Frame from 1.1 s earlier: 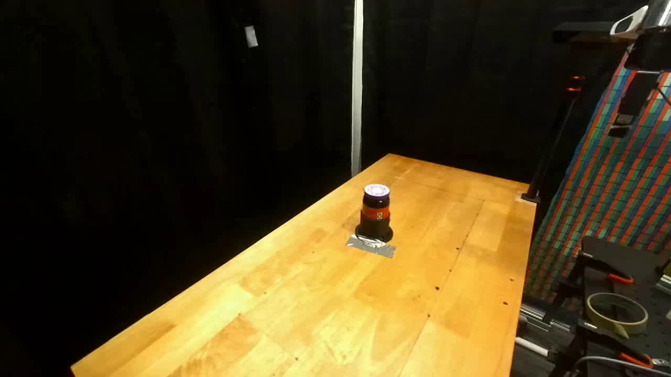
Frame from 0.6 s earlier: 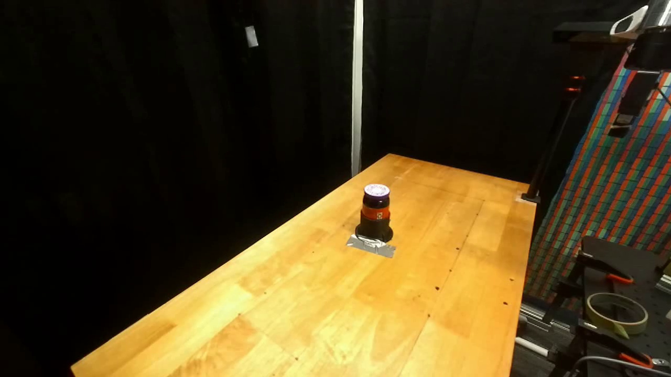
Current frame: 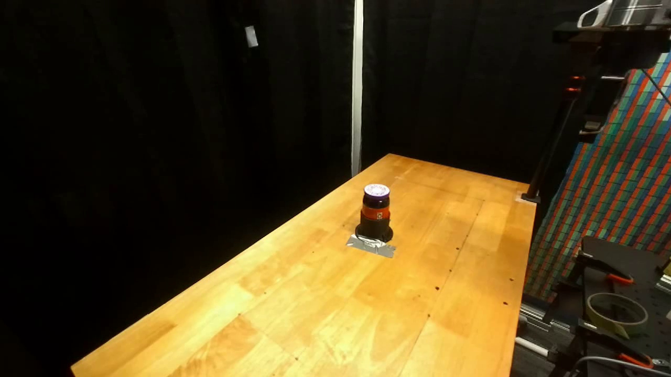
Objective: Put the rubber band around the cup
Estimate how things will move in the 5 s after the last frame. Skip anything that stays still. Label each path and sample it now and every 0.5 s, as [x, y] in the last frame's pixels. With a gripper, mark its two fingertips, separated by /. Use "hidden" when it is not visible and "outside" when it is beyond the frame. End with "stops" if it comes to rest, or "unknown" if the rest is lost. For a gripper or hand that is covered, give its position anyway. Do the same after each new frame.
thin rubber band: [590, 131] [518, 145] [446, 159] [378, 173] [368, 182] [369, 194] [373, 198] [377, 197] [380, 198] stops
gripper: [593, 131]/[586, 141] [507, 137]/[495, 150] [425, 154]/[409, 166] [386, 170]/[369, 181] [376, 178]/[359, 190] [376, 191]/[360, 204] [380, 193]/[363, 206] [389, 193]/[370, 204] [397, 195]/[379, 203] [409, 204]/[391, 212] [403, 209]/[393, 214]

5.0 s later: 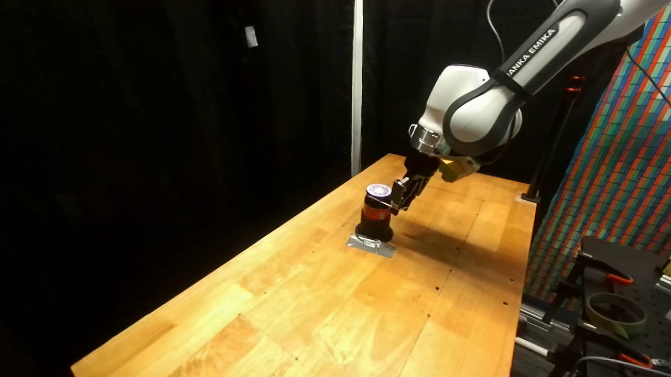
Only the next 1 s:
gripper: [403, 209]/[393, 214] [399, 208]/[397, 209] [404, 197]/[402, 198]

